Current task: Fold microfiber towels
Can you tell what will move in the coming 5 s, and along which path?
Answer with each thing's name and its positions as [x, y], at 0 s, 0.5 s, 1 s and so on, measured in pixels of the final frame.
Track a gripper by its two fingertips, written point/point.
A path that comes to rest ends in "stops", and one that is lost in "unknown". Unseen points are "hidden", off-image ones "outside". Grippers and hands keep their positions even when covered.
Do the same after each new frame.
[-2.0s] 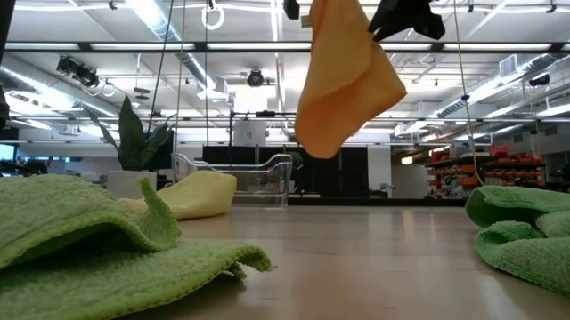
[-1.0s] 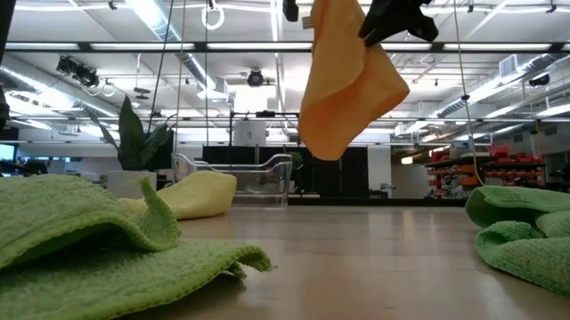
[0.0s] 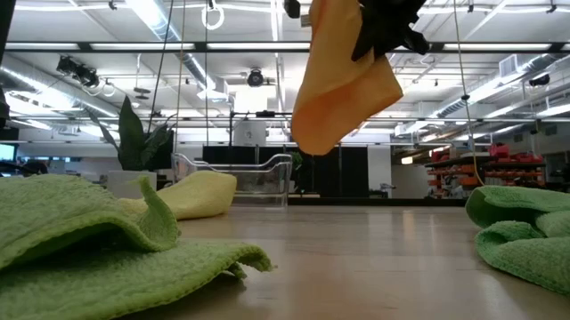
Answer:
orange microfiber towel: [340, 74] [346, 75] [357, 62] [422, 114] [418, 127] [396, 122] [398, 116] [396, 106] [390, 108] [388, 107] [382, 103]
robot's left gripper: outside outside outside [330, 39]/[338, 24] [343, 80]/[353, 67] [352, 111]/[363, 99] [344, 113]/[355, 103] [349, 111]/[358, 98] [352, 107]/[361, 94] [353, 106]/[363, 93] [356, 104]/[365, 91]
robot's right gripper: [354, 62]/[359, 66] [368, 60]/[368, 61] [408, 46]/[408, 46] [414, 30]/[414, 30] [406, 32]/[406, 32] [400, 29]/[400, 29] [398, 24]/[398, 24] [394, 3]/[394, 3] [388, 7]/[388, 7] [384, 5]/[384, 5] [380, 2]/[380, 2]

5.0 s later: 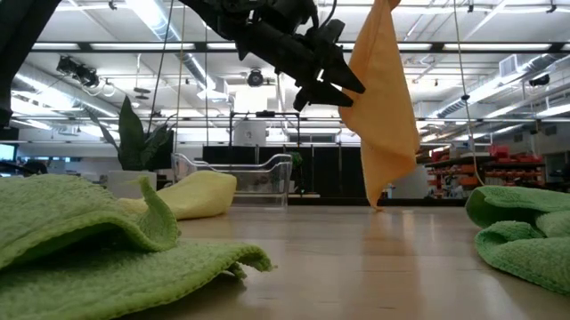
orange microfiber towel: [382, 103] [383, 100] [378, 100] [379, 100] [382, 96] [385, 95] [385, 104] [384, 114] [366, 124] [363, 129] [381, 140]
robot's left gripper: [356, 104]/[365, 91] [353, 106]/[363, 94] [358, 118]/[368, 105] [367, 113]/[370, 109] [359, 82]/[359, 82] [309, 38]/[309, 38] [298, 41]/[298, 41] [283, 55]/[283, 55] [284, 61]/[284, 61] [280, 71]/[280, 71] [282, 100]/[282, 100]
robot's right gripper: [380, 2]/[380, 2] outside outside outside [394, 8]/[394, 8] [427, 0]/[427, 0] outside [467, 47]/[467, 47] [446, 67]/[446, 67] [444, 77]/[444, 77] [485, 99]/[485, 99]

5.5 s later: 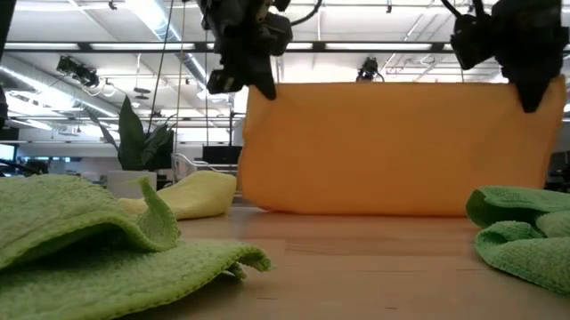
orange microfiber towel: [398, 150] [401, 164] [399, 159] [367, 113] [354, 111] [361, 130] [375, 138] [386, 164] [377, 180] [366, 189] [365, 198]
robot's left gripper: [273, 102]/[273, 101] [267, 132]/[267, 132] [294, 111]/[294, 111] [283, 40]/[284, 40] [269, 48]/[269, 48] [265, 65]/[265, 65] [265, 77]/[265, 77] [265, 128]/[265, 128] [262, 160]/[262, 160] [261, 177]/[261, 177] [259, 188]/[259, 188]
robot's right gripper: [534, 112]/[534, 112] [551, 129]/[551, 129] [520, 114]/[520, 114] [460, 53]/[460, 53] [442, 52]/[442, 52] [454, 76]/[454, 76] [485, 78]/[485, 78] [515, 129]/[515, 129] [493, 161]/[493, 161] [472, 173]/[472, 173] [467, 191]/[467, 191]

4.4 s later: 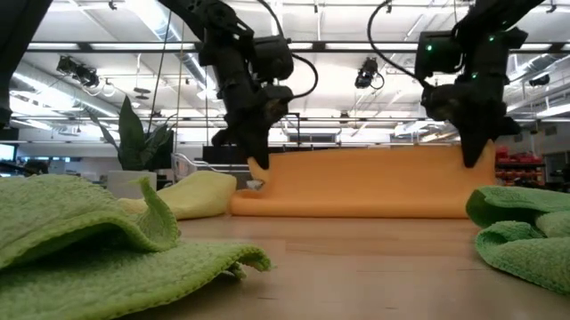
orange microfiber towel: [367, 188] [363, 196] [369, 204] stops
robot's left gripper: [261, 172]/[261, 172] [259, 187]/[259, 187] [251, 191]/[255, 191] [260, 181]/[267, 179] [278, 164]/[284, 161] [292, 160]/[298, 157] [292, 160]/[297, 157] [292, 160]/[296, 157] [277, 165]/[281, 163] [269, 182]/[277, 178] [270, 195]/[280, 191]
robot's right gripper: [473, 168]/[473, 168] [468, 189]/[468, 189] [468, 193]/[470, 193] [462, 192]/[473, 192] [478, 152]/[492, 155] [458, 149]/[469, 154] [469, 186]/[470, 186] [485, 189]/[486, 189] [483, 134]/[485, 135] [484, 146]/[495, 152] [479, 179]/[493, 186]

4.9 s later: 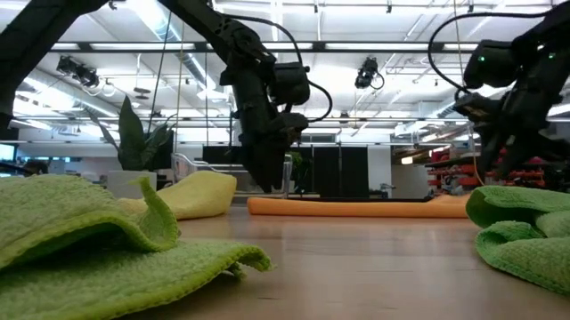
orange microfiber towel: [370, 207] [370, 207] [370, 207] [370, 207] [370, 207] [370, 207] [370, 207] [370, 207] [372, 205] [376, 198] [380, 192]
robot's left gripper: [269, 193]/[279, 190] [272, 195]/[282, 191] [269, 201]/[280, 198] [269, 201]/[280, 197] [264, 214]/[275, 211] [262, 216]/[273, 213] [263, 216]/[275, 213] [264, 216]/[275, 213] [264, 216]/[274, 214] [269, 215]/[278, 213] [277, 214]/[285, 212]
robot's right gripper: [482, 174]/[497, 181] [472, 193]/[487, 201] [494, 204]/[510, 210] [503, 210]/[521, 215] [493, 208]/[510, 214] [484, 209]/[501, 216] [474, 211]/[490, 218] [471, 211]/[482, 216] [463, 203]/[464, 204] [439, 164]/[439, 164] [415, 156]/[415, 157]

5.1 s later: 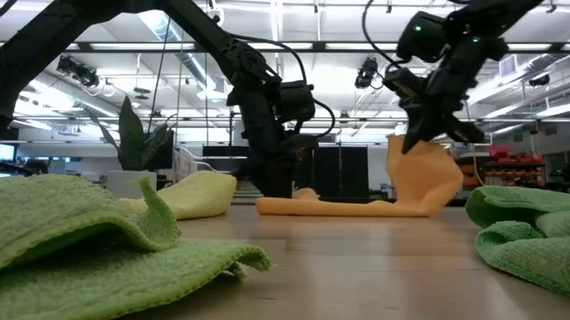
orange microfiber towel: [380, 190] [373, 190] [366, 190] [359, 190] [351, 188] [340, 188] [329, 192] [317, 196] [313, 191] [313, 197] [314, 202]
robot's left gripper: [279, 214]/[287, 211] [294, 212]/[300, 210] [299, 213]/[306, 210] [296, 188]/[302, 185] [268, 155]/[273, 153] [246, 136]/[251, 134] [231, 138]/[233, 138] stops
robot's right gripper: [405, 155]/[405, 155] [361, 151]/[361, 151] [352, 157]/[352, 157] [350, 155]/[350, 155] [341, 149]/[341, 149] [330, 144]/[330, 144] [302, 148]/[302, 148] [281, 162]/[281, 162] [274, 147]/[280, 155] [269, 143]/[278, 156] [317, 169]/[328, 177]

